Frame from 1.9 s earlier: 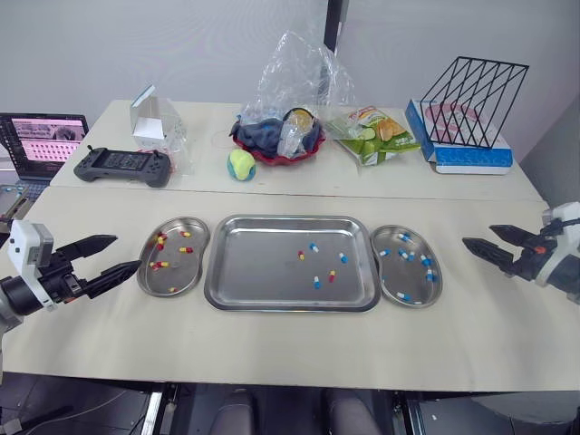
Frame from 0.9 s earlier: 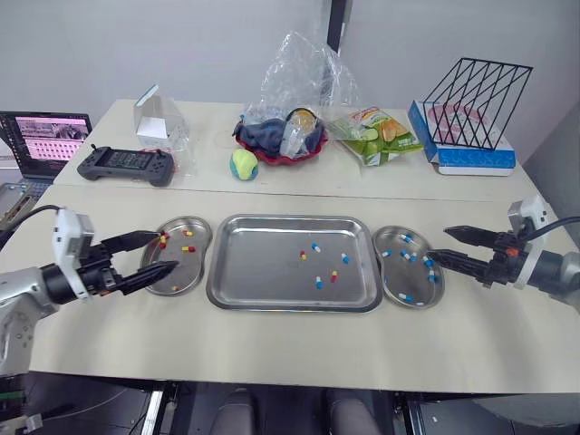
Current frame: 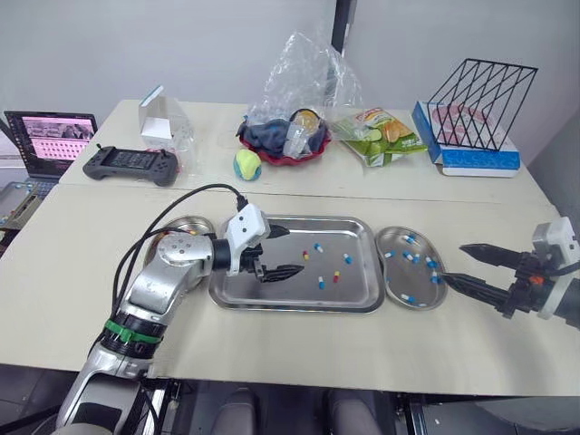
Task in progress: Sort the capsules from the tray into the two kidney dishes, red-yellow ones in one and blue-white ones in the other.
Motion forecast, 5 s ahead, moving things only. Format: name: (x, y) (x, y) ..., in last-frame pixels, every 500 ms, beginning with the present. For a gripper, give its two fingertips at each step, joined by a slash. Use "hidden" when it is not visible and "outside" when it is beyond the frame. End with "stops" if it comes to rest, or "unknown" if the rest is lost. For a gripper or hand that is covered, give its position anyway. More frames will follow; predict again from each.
red-yellow capsule: (305, 256) (309, 256) (311, 256) (311, 256) (311, 256) (312, 256) hidden hidden hidden (192, 264) (198, 263)
left gripper: (291, 232)/(304, 267) (303, 236)/(319, 265) (306, 243)/(318, 262) (307, 244)/(317, 260) (309, 246)/(316, 259) (310, 250)/(316, 259) (281, 247)/(286, 254) (232, 241)/(237, 247) (183, 235)/(188, 240) (141, 220)/(163, 238) (112, 232)/(142, 253)
right gripper: (459, 247)/(440, 275) (471, 267)/(447, 299) (478, 261)/(450, 291) (482, 258)/(453, 286) (484, 256)/(453, 283) (484, 255)/(454, 282) (472, 250)/(444, 276) (452, 242)/(427, 268) (431, 234)/(411, 260) (441, 230)/(420, 256) (451, 227)/(430, 252)

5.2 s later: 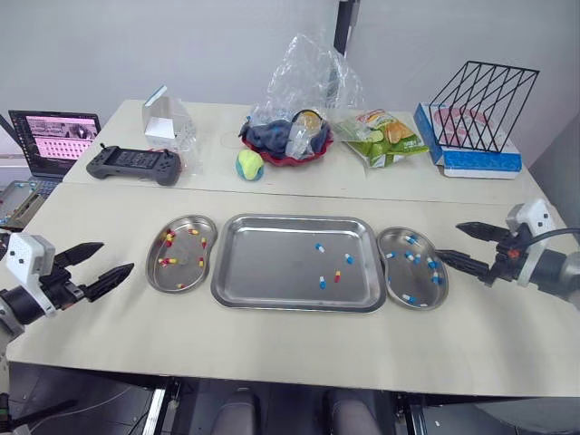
red-yellow capsule: (201, 262) (201, 263) (201, 263) (195, 265) (188, 267) (189, 267) stops
blue-white capsule: (320, 247) (319, 247) (320, 247) (314, 247) (307, 247) (308, 247) stops
red-yellow capsule: (337, 276) (337, 276) (337, 276) (332, 276) (325, 275) hidden hidden hidden hidden hidden (330, 276)
blue-white capsule: (349, 259) (348, 258) (349, 259) (343, 258) (336, 257) hidden hidden hidden hidden hidden (342, 258)
left gripper: (104, 244)/(134, 264) (102, 235)/(133, 255) (113, 229)/(140, 252) (126, 229)/(151, 255) (140, 230)/(161, 258) (140, 236)/(163, 263) (140, 241)/(164, 269) (140, 247)/(166, 274) (140, 245)/(165, 273) (142, 241)/(166, 269) (144, 237)/(167, 266)
right gripper: (455, 226)/(434, 251) (453, 227)/(432, 251) (449, 227)/(428, 250) (410, 233)/(393, 260) (362, 239)/(352, 274) (344, 252)/(334, 281) (326, 264)/(317, 288) (308, 276)/(299, 295) (308, 284)/(306, 290) (348, 267)/(345, 273) (388, 251)/(385, 255)

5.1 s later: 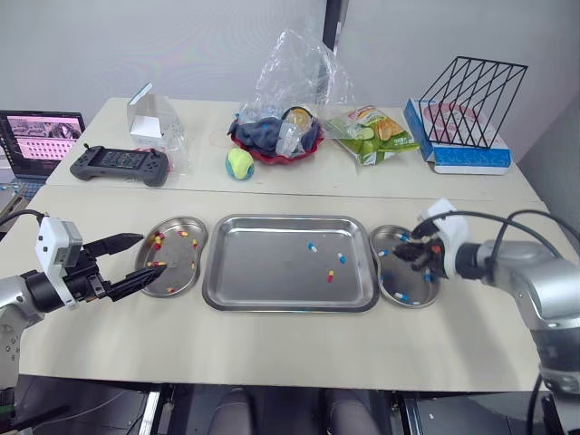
blue-white capsule: (313, 247) (311, 247) (311, 247) (311, 247) (309, 247) (310, 247) (311, 247) (310, 247) (319, 250) (345, 259) (371, 268)
left gripper: (144, 237)/(167, 266) (135, 236)/(158, 264) (114, 239)/(142, 264) (94, 241)/(125, 262) (91, 238)/(123, 260) (92, 242)/(124, 262) (94, 243)/(127, 263) (94, 241)/(127, 261) (96, 237)/(129, 257) (101, 233)/(133, 252) (107, 228)/(137, 248)
right gripper: (396, 247)/(392, 252) (432, 234)/(414, 246) (477, 213)/(446, 228) (505, 212)/(469, 223) (488, 204)/(454, 218) (393, 197)/(368, 220) (332, 223)/(311, 240) (310, 242)/(297, 251) (322, 244)/(316, 253) (360, 241)/(348, 254) (398, 238)/(380, 256)

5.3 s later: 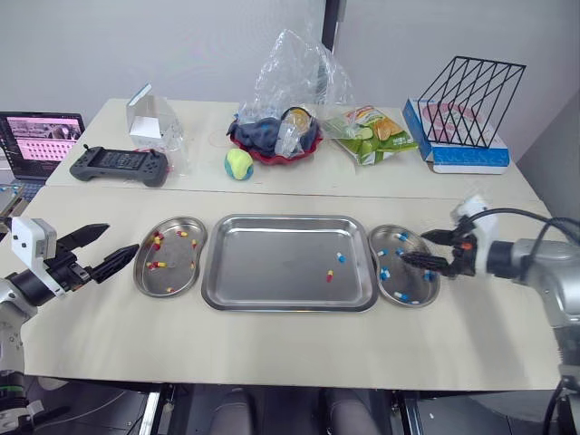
red-yellow capsule: (329, 275) (329, 275) (329, 276) (332, 276) hidden hidden (334, 274) (329, 266) (286, 248) (183, 211) (161, 266)
left gripper: (111, 226)/(140, 245) (101, 227)/(131, 246) (117, 220)/(145, 242) (177, 212)/(203, 237) (265, 235)/(290, 259) (320, 255)/(345, 279) (326, 265)/(343, 281) (326, 264)/(330, 268) (283, 246)/(287, 250) (182, 211)/(187, 215) (157, 233)/(176, 243)
right gripper: (420, 236)/(400, 256) (481, 224)/(452, 236) (490, 229)/(461, 239) (477, 231)/(451, 243) (466, 245)/(441, 260) (461, 254)/(437, 271) (467, 254)/(443, 270) (471, 253)/(446, 269) (465, 246)/(441, 263) (452, 229)/(432, 249) (449, 228)/(431, 248)

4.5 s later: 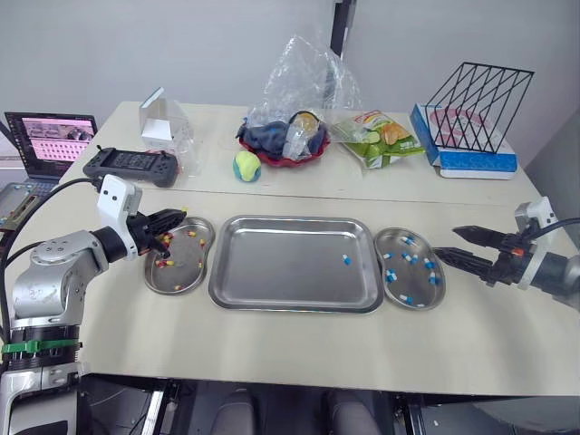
red-yellow capsule: (183, 211) (161, 266) (158, 266) (153, 269) stops
left gripper: (182, 211)/(187, 215) (157, 233)/(176, 243) (114, 225)/(145, 239) (68, 242)/(102, 253) (71, 238)/(104, 251) (84, 234)/(113, 250) (99, 236)/(127, 256) (108, 241)/(135, 263) (111, 237)/(138, 260) (114, 234)/(140, 257) (104, 234)/(134, 256)
right gripper: (452, 229)/(432, 249) (449, 228)/(431, 248) (466, 223)/(446, 243) (480, 213)/(455, 235) (456, 209)/(431, 235) (410, 209)/(387, 239) (353, 230)/(332, 255) (344, 255)/(324, 270) (369, 245)/(357, 255) (394, 235)/(389, 240) (427, 228)/(415, 236)

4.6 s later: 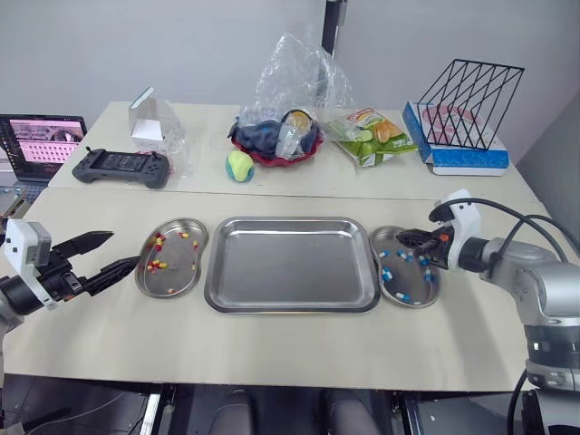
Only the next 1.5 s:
left gripper: (114, 233)/(140, 256) (102, 235)/(132, 255) (89, 237)/(124, 254) (76, 238)/(115, 253)
right gripper: (399, 233)/(395, 237) (434, 227)/(420, 235) (469, 220)/(444, 233) (504, 214)/(469, 231)

